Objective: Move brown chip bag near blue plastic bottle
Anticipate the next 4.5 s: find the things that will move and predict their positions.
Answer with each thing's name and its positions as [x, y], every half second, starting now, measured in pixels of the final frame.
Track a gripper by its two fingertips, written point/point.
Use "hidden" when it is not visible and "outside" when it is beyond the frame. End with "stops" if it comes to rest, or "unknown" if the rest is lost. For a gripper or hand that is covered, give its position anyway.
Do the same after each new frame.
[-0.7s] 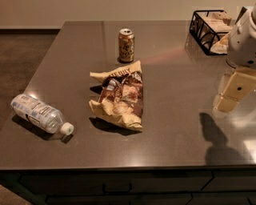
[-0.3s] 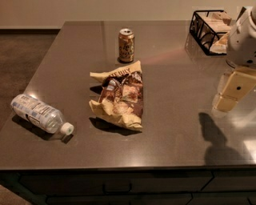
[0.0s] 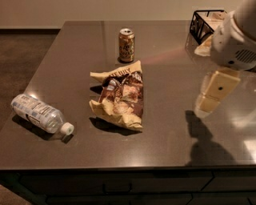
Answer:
brown chip bag: [120, 97] [120, 97] [120, 97] [120, 97] [120, 97] [114, 91] [105, 87] [91, 86] [77, 89] [69, 91]
plastic bottle with blue label: [40, 114] [40, 114] [40, 114] [40, 114] [40, 114] [40, 114] [40, 114] [39, 115] [33, 118] [28, 121]
robot gripper: [200, 115]/[199, 100] [168, 117]/[168, 101] [148, 120]/[149, 104] [134, 124]/[136, 108] [121, 129]/[124, 112] [115, 118]/[117, 108] [106, 110]/[107, 103] [93, 105]/[95, 99] [83, 106]/[84, 100] [76, 109]/[79, 101]

